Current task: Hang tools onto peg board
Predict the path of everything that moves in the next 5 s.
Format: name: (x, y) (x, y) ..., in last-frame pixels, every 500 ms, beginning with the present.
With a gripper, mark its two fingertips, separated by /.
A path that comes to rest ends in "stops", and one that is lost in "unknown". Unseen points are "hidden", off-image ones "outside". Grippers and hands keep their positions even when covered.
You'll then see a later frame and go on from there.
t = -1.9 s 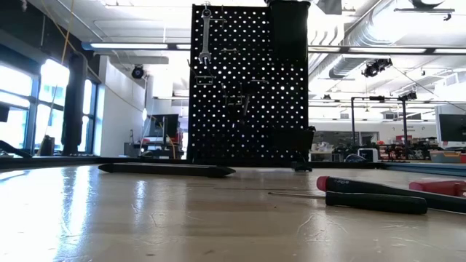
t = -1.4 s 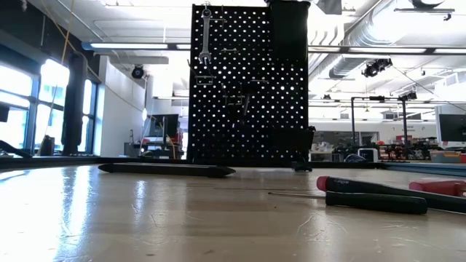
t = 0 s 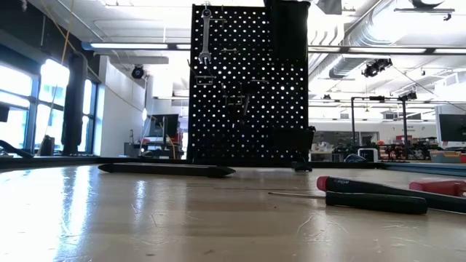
small silver wrench: hidden hidden hidden hidden hidden (221, 17) (221, 22) (222, 27) (222, 31) stops
robot's left gripper: outside outside outside outside outside outside outside outside outside outside (165, 14)/(160, 7)
robot's right gripper: outside (215, 1)/(215, 1) (212, 13)/(212, 14) (216, 17)/(216, 17) (210, 28)/(210, 28) (211, 28)/(211, 28) (213, 33)/(214, 34) (215, 36)/(216, 36) (215, 35)/(218, 39) (206, 22)/(210, 28) outside/(200, 8)

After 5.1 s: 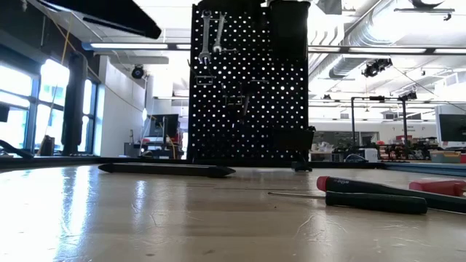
red-handled tool: (441, 188) (441, 188) (441, 188) (441, 188) (445, 188) (453, 189) (461, 190) stops
robot's left gripper: (162, 20)/(157, 14) (159, 58)/(155, 59) (168, 88)/(167, 92) (175, 141)/(171, 150) (212, 135)/(209, 141) (216, 137)/(212, 143) (218, 143)/(214, 146) (225, 139)/(222, 141) (205, 153)/(200, 155) (195, 154)/(187, 154) (182, 147)/(169, 145)
robot's right gripper: outside/(200, 7) (218, 25)/(221, 32) (259, 66)/(259, 70) (280, 146)/(280, 140) (320, 144)/(320, 136) (363, 134)/(363, 126) (411, 173)/(410, 165) (389, 149)/(388, 143) (300, 154)/(299, 148) (225, 129)/(222, 129) (218, 114)/(212, 117)

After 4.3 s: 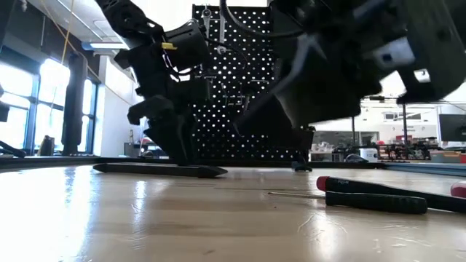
black torpedo level: (160, 170) (160, 170) (159, 170) (159, 170) (164, 159) (178, 100) (193, 41) (184, 17) (181, 17) (175, 20) (173, 21)
robot's left gripper: (194, 158)/(186, 160) (185, 142)/(175, 140) (173, 161)/(158, 161) (170, 172)/(161, 175) (175, 161)/(166, 164) (185, 106)/(178, 105) (210, 30)/(212, 24) outside outside (187, 6)/(193, 5) (177, 8)/(185, 9)
robot's right gripper: (241, 133)/(238, 131) (223, 124)/(217, 125) (220, 112)/(211, 119) (234, 119)/(222, 127) (255, 142)/(249, 143) (305, 48)/(305, 53) (329, 12)/(330, 20) (340, 9)/(338, 17) (331, 4)/(333, 13) (317, 9)/(322, 19) (323, 21)/(327, 29)

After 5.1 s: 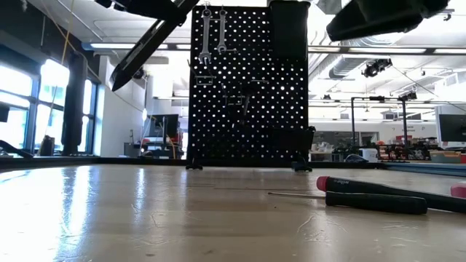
black torpedo level: (173, 21) (182, 20) (189, 11) (196, 8) (206, 12) (217, 15) (226, 17) (233, 14) hidden hidden hidden
robot's left gripper: (177, 8)/(185, 9) (181, 8)/(190, 7) outside outside outside outside outside/(241, 3) outside outside outside (187, 1)/(200, 6)
robot's right gripper: (328, 28)/(332, 35) (335, 10)/(341, 23) outside outside outside outside outside outside outside outside outside

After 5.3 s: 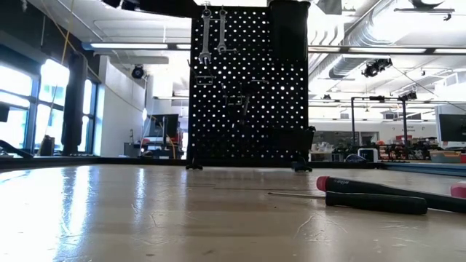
robot's left gripper: (188, 2)/(201, 2) (184, 1)/outside (187, 10)/(200, 3) (190, 12)/(202, 4) (189, 16)/(201, 8) (190, 22)/(201, 15) (209, 61)/(218, 56) (221, 66)/(231, 61) (232, 70)/(241, 63) (256, 106)/(265, 98) (285, 98)/(280, 84)

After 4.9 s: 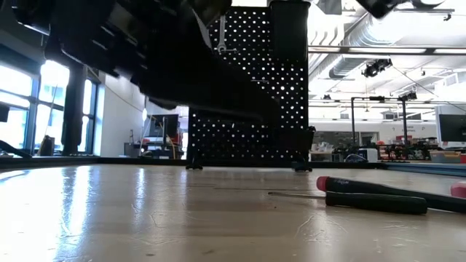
small black screwdriver: (349, 201) (349, 201) (349, 201) (349, 201) (349, 201) (349, 201) (351, 201) (331, 192) (322, 191) stops
black screwdriver with red cap: (408, 197) (408, 197) (408, 197) (408, 197) (408, 197) (408, 197) (408, 197) (411, 195) (416, 194) stops
robot's left gripper: (280, 105)/(277, 93) (291, 95)/(282, 77) (345, 113)/(350, 104) (341, 142)/(343, 143) (343, 174)/(348, 181) (340, 183)/(341, 186) (338, 185)/(338, 186) (332, 151)/(331, 152) (323, 145)/(322, 145) (340, 146)/(340, 147) (362, 177)/(364, 182)
robot's right gripper: outside outside/(431, 39) outside/(435, 43) outside/(422, 51) (445, 21)/(405, 50) (425, 20)/(393, 47) (427, 16)/(395, 46) (428, 52)/(392, 76) (419, 66)/(388, 86) (409, 61)/(382, 82) (399, 59)/(376, 80)

